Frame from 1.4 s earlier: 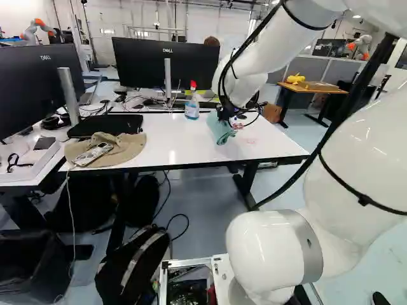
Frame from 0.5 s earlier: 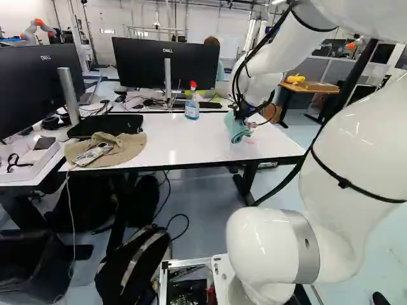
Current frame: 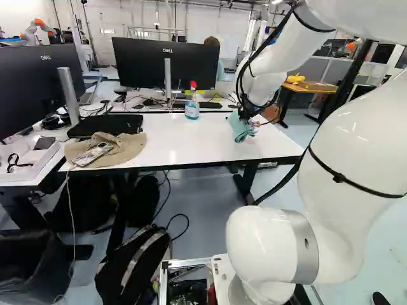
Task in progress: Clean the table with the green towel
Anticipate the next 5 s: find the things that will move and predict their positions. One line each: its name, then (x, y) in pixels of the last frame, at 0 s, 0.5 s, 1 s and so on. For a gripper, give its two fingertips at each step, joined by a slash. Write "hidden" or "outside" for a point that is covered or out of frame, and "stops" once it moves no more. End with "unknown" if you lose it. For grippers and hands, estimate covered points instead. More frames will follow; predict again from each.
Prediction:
green towel: (241, 127) (240, 132) (239, 136) (239, 139) (240, 139) (241, 140) (244, 139) (249, 137) (255, 140) (249, 143) (240, 141)
robot's right gripper: (241, 120)/(243, 120) (240, 125)/(241, 125) (238, 131)/(240, 131) (237, 135)/(239, 135) (237, 138)/(239, 138) (237, 141)/(239, 141) (243, 139)/(245, 139) (251, 138)/(253, 139) (255, 141)/(257, 141) (248, 142)/(250, 143) (239, 141)/(241, 141)

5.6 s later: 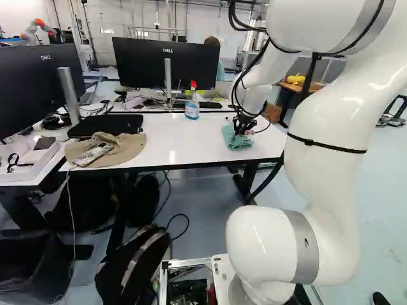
green towel: (236, 137) (242, 137) (251, 137) (254, 140) (256, 143) (252, 143) (248, 142) (243, 141) (240, 145) stops
robot's right gripper: (237, 136)/(239, 136) (245, 136)/(247, 136) (253, 136)/(255, 137) (258, 141)/(260, 141) (257, 144)/(259, 145) (257, 141)/(259, 141) (249, 135)/(251, 135) (240, 135)/(242, 136) (235, 139)/(237, 139) stops

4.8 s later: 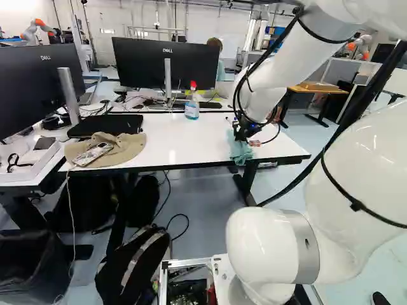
green towel: (239, 147) (237, 145) (226, 137) (216, 135) (207, 135) (208, 143) (209, 146) stops
robot's right gripper: (236, 141)/(239, 141) (234, 137)/(236, 138) (225, 129)/(227, 129) (214, 128)/(216, 128) (206, 127)/(208, 127) (201, 127)/(213, 127) (195, 124)/(221, 124) (194, 121)/(222, 121) (193, 123)/(220, 123) stops

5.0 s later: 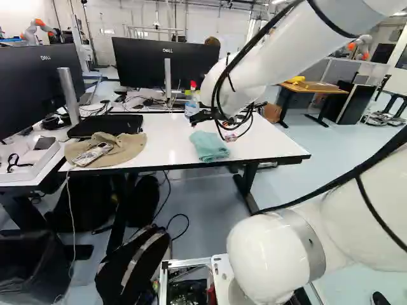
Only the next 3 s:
robot's right gripper: (194, 126)/(222, 125) (197, 128)/(224, 128) (201, 132)/(228, 132) (205, 135)/(231, 135) (207, 138)/(234, 137) stops

